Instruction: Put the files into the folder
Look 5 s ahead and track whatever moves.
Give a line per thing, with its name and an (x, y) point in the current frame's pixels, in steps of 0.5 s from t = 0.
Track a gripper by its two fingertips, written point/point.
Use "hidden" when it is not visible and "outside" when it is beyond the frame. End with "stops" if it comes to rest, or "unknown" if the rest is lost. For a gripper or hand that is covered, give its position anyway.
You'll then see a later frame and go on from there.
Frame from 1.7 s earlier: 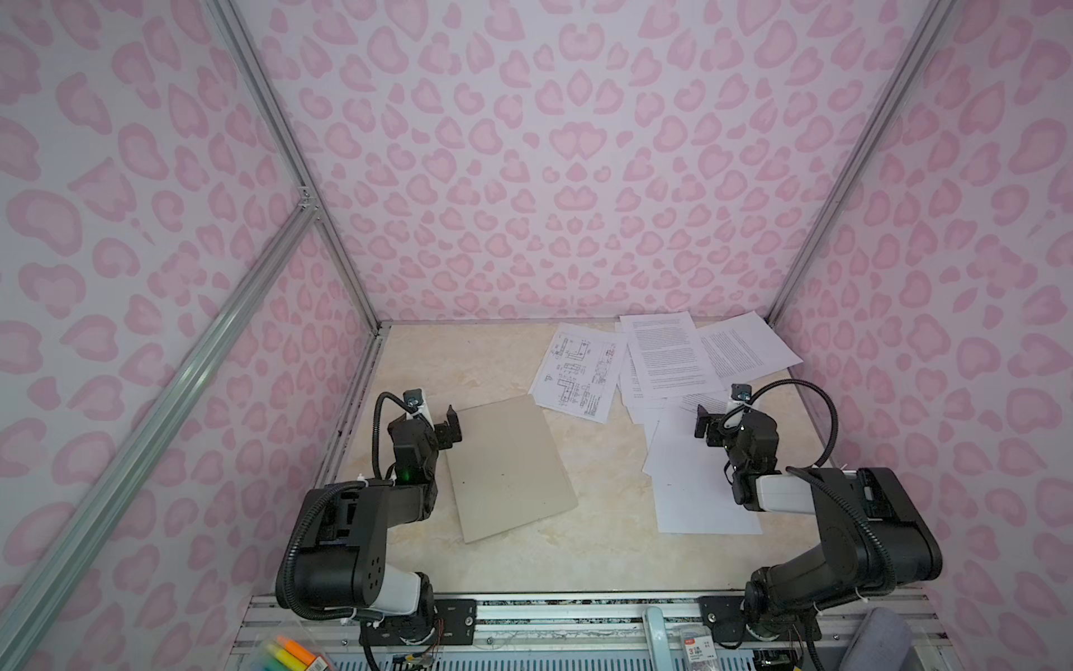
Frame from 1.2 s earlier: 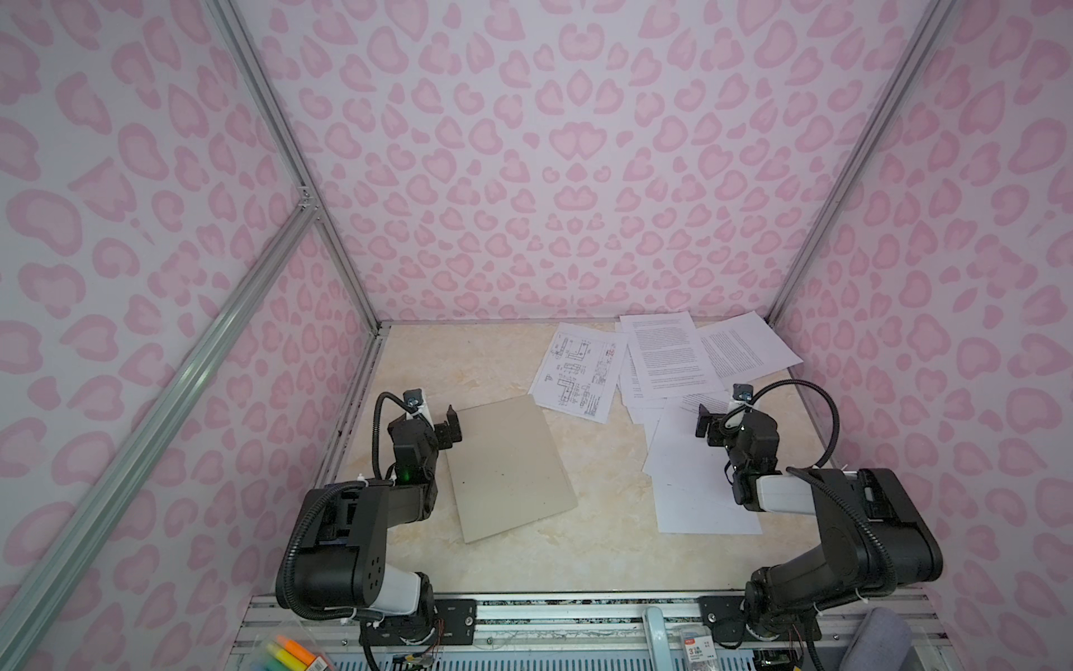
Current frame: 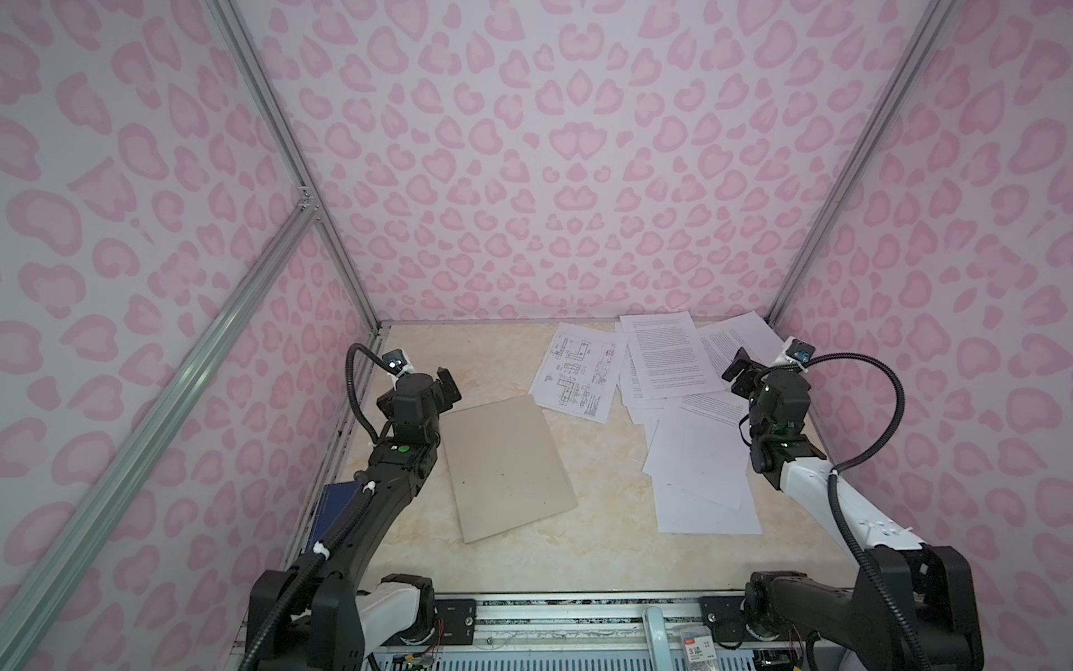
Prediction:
beige folder with metal clip: (505, 465) (516, 461) (528, 458) (542, 455) (560, 451) (560, 452) (560, 453) (563, 450) (568, 446) stops
robot's left gripper: (399, 388)/(441, 370) (427, 475)/(464, 452) (448, 472)/(477, 451) (501, 450)/(524, 440) (505, 450)/(518, 444) (504, 453)/(514, 448) (507, 451)/(516, 447) (509, 449)/(518, 444) (514, 442)/(522, 438) stops
robot's right gripper: (742, 351)/(785, 370) (642, 380)/(671, 390) (590, 413)/(618, 415) (600, 412)/(626, 417) (586, 414)/(610, 418) (570, 396)/(594, 396) (565, 392)/(589, 391) (565, 391)/(587, 389) (566, 398)/(586, 401) (585, 420)/(609, 420) (587, 420)/(611, 421)

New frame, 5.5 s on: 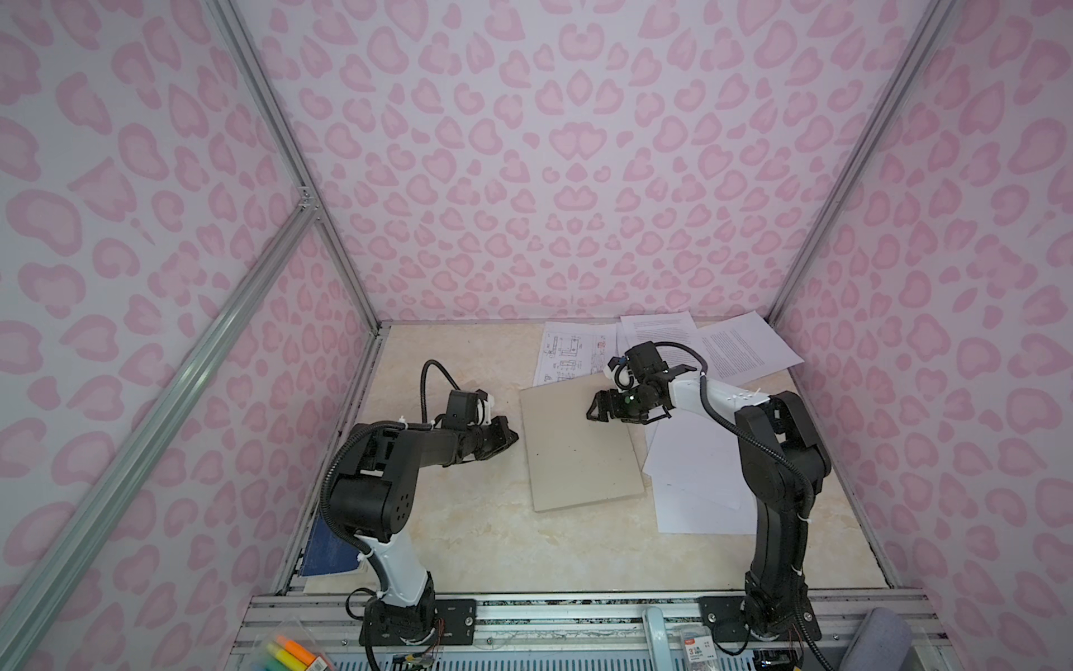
beige folder with metal clip: (580, 441) (579, 440) (572, 439) (549, 446) (527, 453) stops
robot's left gripper: (517, 440)/(518, 440) (519, 437)/(521, 436) (482, 388)/(511, 373) (389, 363)/(427, 337) (454, 426)/(488, 407) (483, 468)/(514, 447) stops
robot's right gripper: (588, 415)/(614, 417) (589, 408)/(609, 416) (560, 382)/(576, 390) (456, 378)/(475, 381) (528, 400)/(548, 400) (539, 466)/(550, 465) (535, 462)/(542, 461) (535, 463)/(541, 463) (542, 465)/(543, 465) (534, 445)/(544, 446) (533, 439)/(536, 439)

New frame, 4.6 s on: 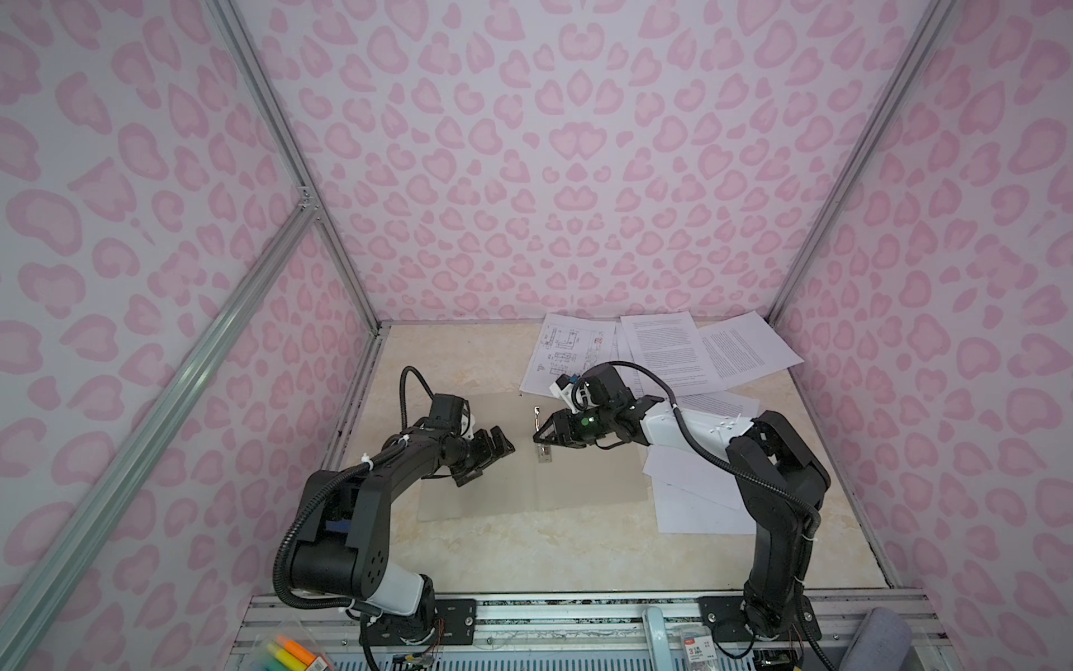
robot's left gripper: (482, 472)/(512, 450) (482, 472)/(513, 450) (483, 470)/(513, 448) (501, 422)/(531, 404) (536, 373)/(561, 354) (541, 387)/(565, 368) (543, 388)/(566, 369) (545, 386)/(567, 369) (544, 386)/(565, 368) (544, 365)/(565, 343) (435, 437)/(467, 411)
robot's right gripper: (534, 439)/(545, 441) (531, 434)/(533, 434) (529, 408)/(540, 408) (585, 379)/(604, 383) (601, 355)/(621, 361) (600, 350)/(620, 355) (589, 346)/(607, 351) (583, 346)/(599, 356) (587, 335)/(596, 342) (597, 336)/(598, 336) (578, 327)/(579, 327)

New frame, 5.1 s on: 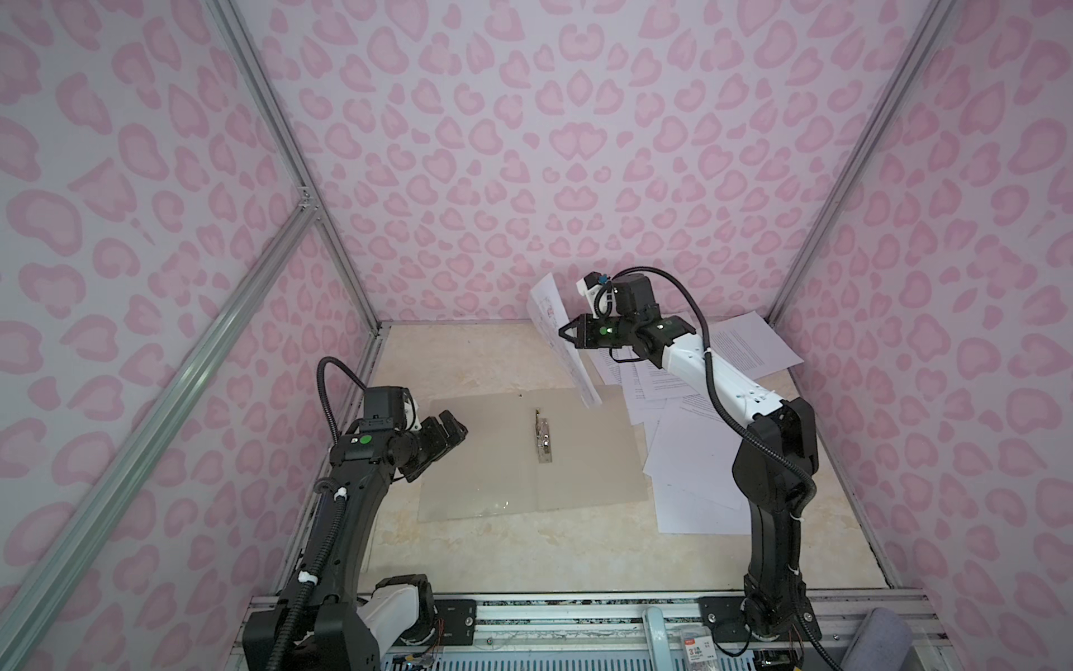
white sheet with technical drawings: (563, 337) (490, 374) (505, 393) (498, 396) (492, 397) (487, 398) (485, 399) (482, 400) (485, 411) (491, 429) (492, 440)
robot's left gripper: (433, 457)/(466, 430) (420, 490)/(447, 456) (423, 491)/(445, 456) (428, 490)/(450, 455) (429, 488)/(451, 453) (431, 487)/(451, 452) (432, 486)/(452, 451) (433, 485)/(453, 451) (435, 485)/(454, 450) (434, 484)/(454, 449) (413, 471)/(437, 437)
robot's right gripper: (560, 331)/(560, 331) (514, 349)/(514, 349) (512, 369)/(513, 368) (504, 374)/(505, 373) (497, 374)/(498, 374) (496, 372)/(497, 372) (488, 371)/(489, 371) (483, 380)/(484, 380) (489, 391)/(490, 391) (501, 406)/(502, 406) (513, 416)/(514, 416)

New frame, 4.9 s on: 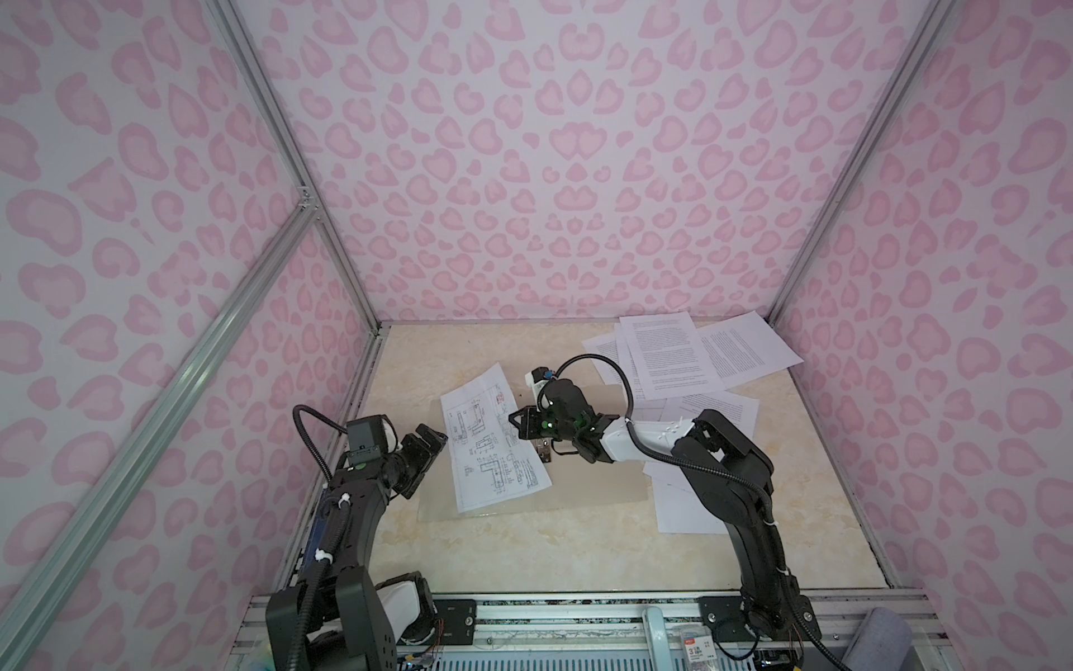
robot's left gripper: (423, 472)/(445, 438) (411, 501)/(438, 465) (424, 490)/(450, 457) (432, 491)/(457, 458) stops
robot's right gripper: (509, 416)/(510, 416) (514, 418)/(515, 418) (516, 420)/(517, 420) (506, 424)/(507, 424) (518, 428)/(528, 429) (526, 444)/(537, 444) (534, 453)/(534, 453) (530, 453)/(531, 454) (535, 456)/(536, 456) (533, 455)/(533, 455) (536, 442)/(536, 442)

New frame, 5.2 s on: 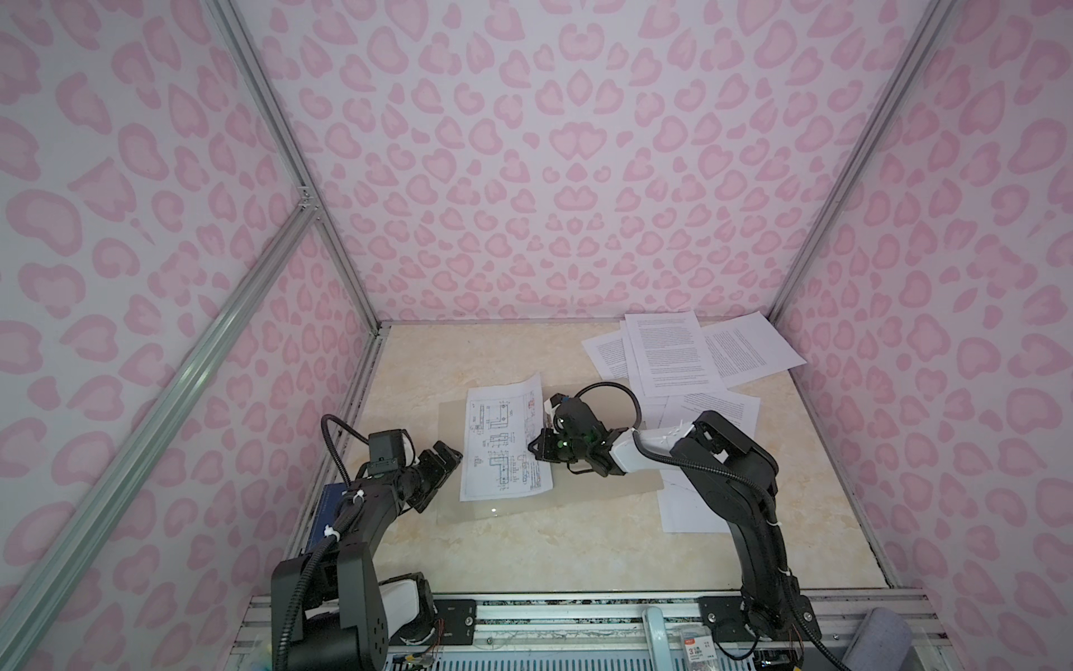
white sheet with technical drawings: (506, 441) (505, 440) (503, 433) (496, 434) (495, 432) (484, 427) (481, 425) (481, 424) (481, 423) stops
robot's right gripper: (529, 446)/(530, 446) (524, 449)/(525, 449) (522, 438)/(523, 438) (512, 442)/(513, 442) (513, 439)/(513, 439) (501, 434)/(501, 434) (500, 422)/(501, 422) (496, 423)/(496, 423) (500, 430)/(501, 430) (499, 422)/(508, 424) (503, 420)/(510, 421)

